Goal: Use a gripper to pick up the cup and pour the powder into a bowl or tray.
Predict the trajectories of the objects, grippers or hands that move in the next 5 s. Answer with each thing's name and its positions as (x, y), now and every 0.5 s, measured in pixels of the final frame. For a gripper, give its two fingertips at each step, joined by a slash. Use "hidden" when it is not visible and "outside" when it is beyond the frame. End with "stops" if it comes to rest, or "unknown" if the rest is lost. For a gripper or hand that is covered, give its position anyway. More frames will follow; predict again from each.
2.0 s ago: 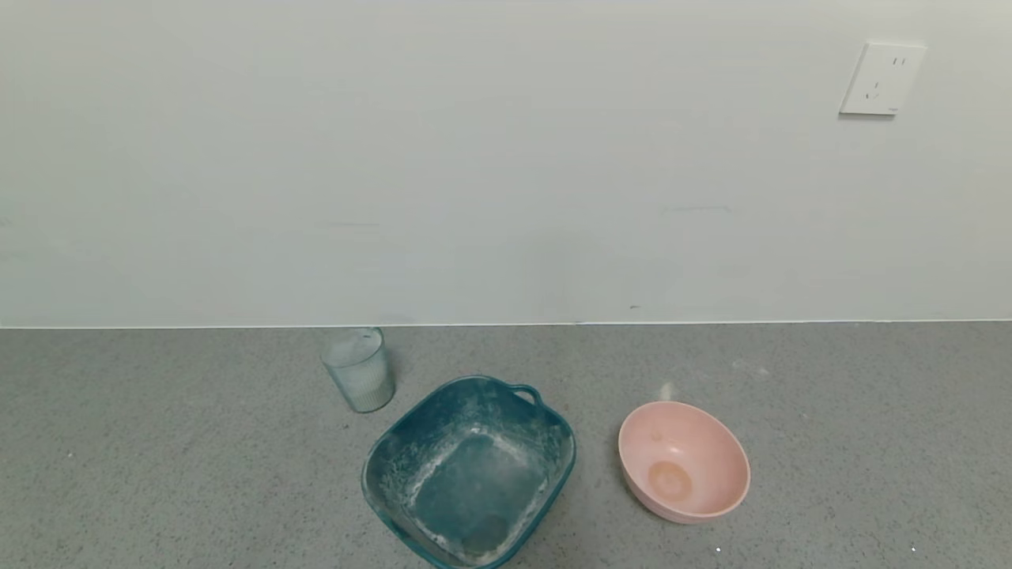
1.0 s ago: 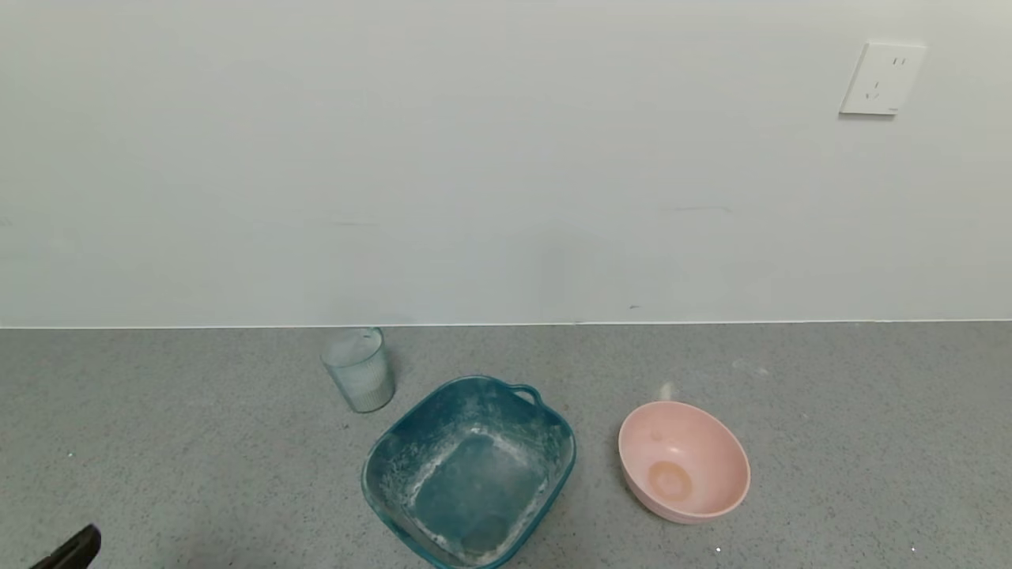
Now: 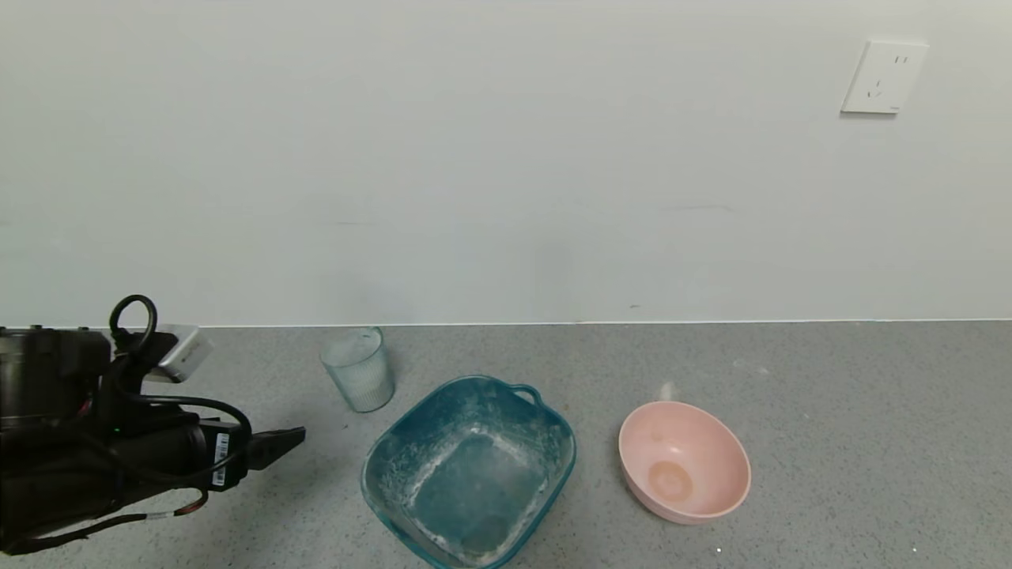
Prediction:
robot's left gripper: (216, 422)/(298, 430) (272, 407)/(340, 418) (296, 399)/(359, 410) (310, 382)/(371, 391) (319, 375)/(378, 383) (327, 368)/(385, 374) (335, 372)/(391, 379) (337, 373)/(393, 379) (338, 370)/(394, 376) stops

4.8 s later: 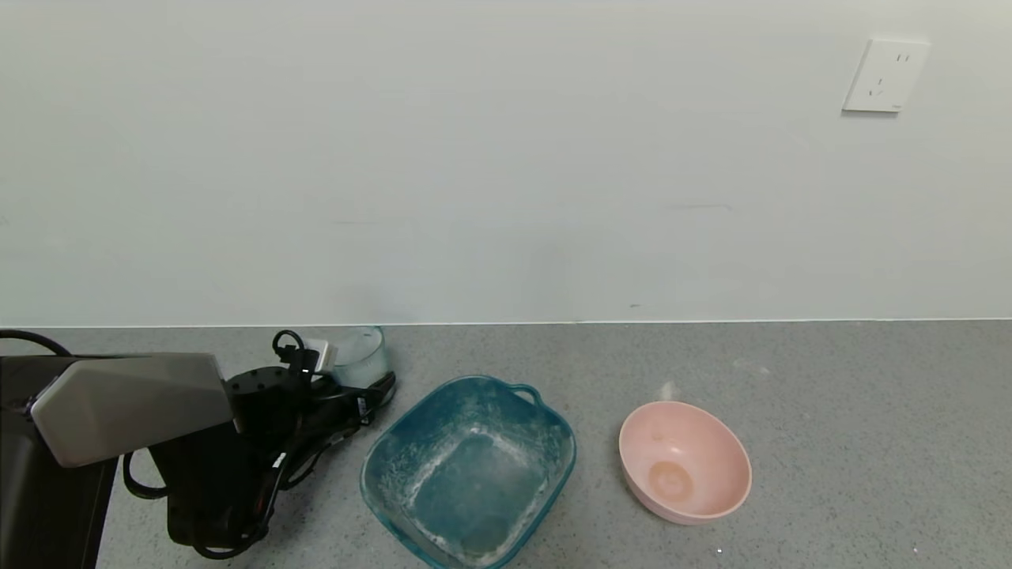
translucent measuring cup: (361, 368) (358, 364) (347, 343) (341, 307) (358, 282) (380, 292) (402, 313) (422, 333) (419, 347) (414, 355) (415, 373)
off-white powder: (367, 384) (364, 380) (353, 360) (346, 325) (357, 302) (372, 308) (388, 324) (403, 339) (406, 354) (407, 367) (412, 386)
robot's left gripper: (345, 371)/(387, 374) (343, 368)/(385, 372) (331, 352)/(375, 355) (319, 310)/(367, 318) (334, 277)/(384, 300) (358, 293)/(403, 329) (384, 293)/(419, 342) (399, 307)/(419, 361) (395, 312)/(403, 368) (399, 315)/(400, 370) (406, 333)/(401, 387)

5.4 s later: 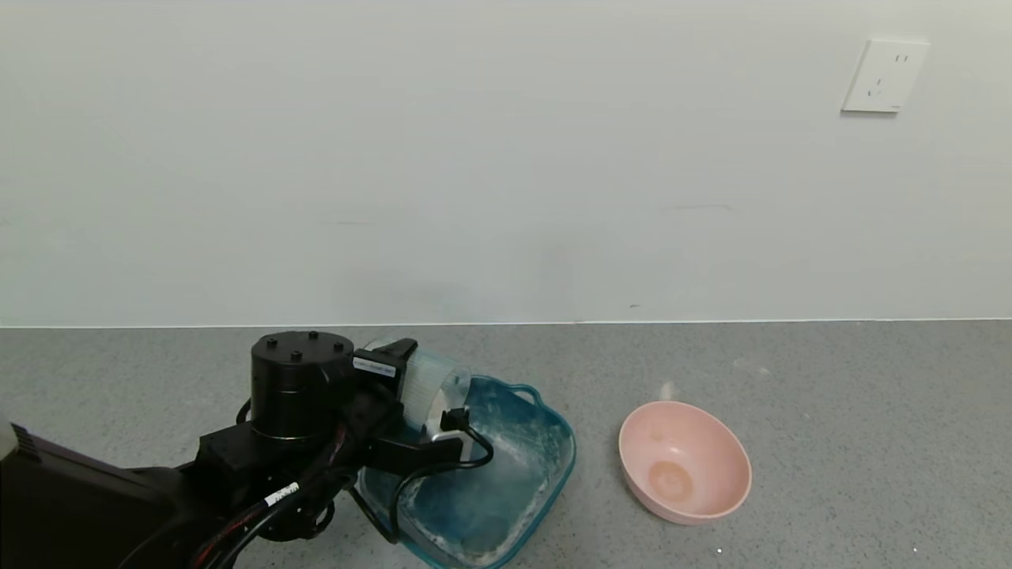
off-white powder: (416, 401) (423, 411) (437, 429) (448, 447) (453, 454) (456, 459) (457, 461) (459, 463) (459, 465) stops

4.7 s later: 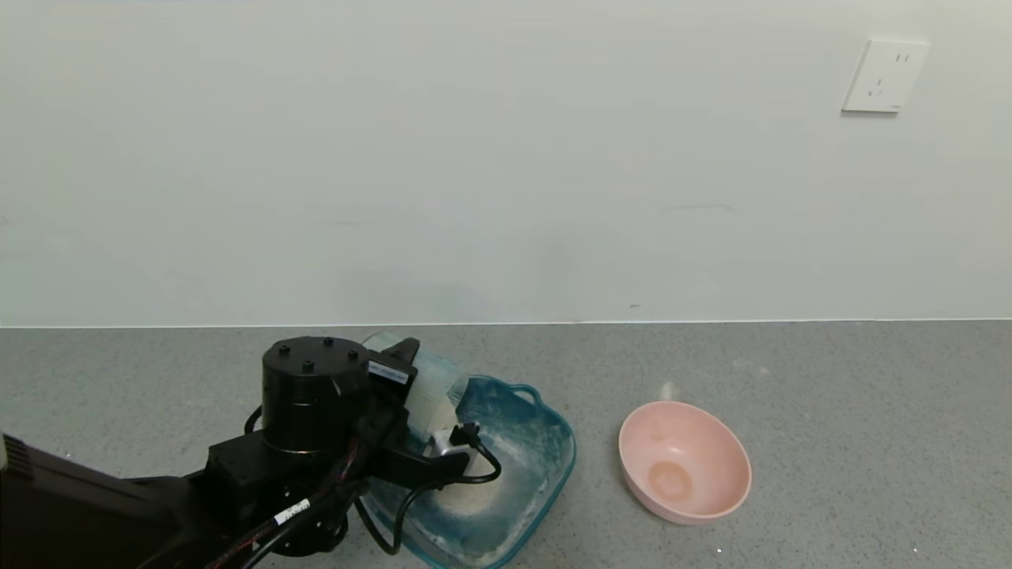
translucent measuring cup: (413, 384) (395, 372) (397, 365) (401, 358) (393, 339) (374, 323) (333, 314) (322, 313) (342, 319) (354, 332) (360, 345)
robot's left gripper: (405, 345)/(385, 396) (386, 329)/(376, 383) (374, 329)/(383, 386) (371, 326)/(402, 380) (359, 323)/(408, 365) (337, 319)/(393, 346) (291, 319)/(347, 334) (302, 320)/(353, 329) (323, 324)/(368, 329) (336, 336)/(378, 339) (342, 352)/(383, 355)

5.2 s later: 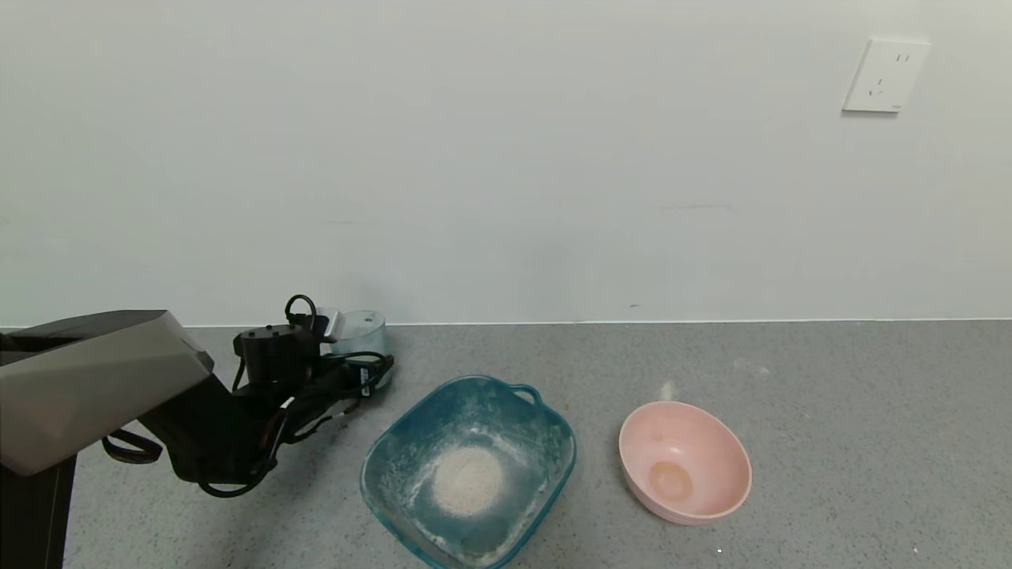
robot's left gripper: (343, 355)/(384, 357) (343, 356)/(386, 359) (341, 360)/(392, 363) (337, 361)/(391, 364) (324, 351)/(382, 354) (288, 323)/(355, 327) (178, 279)/(272, 282) outside/(84, 282) outside outside outside

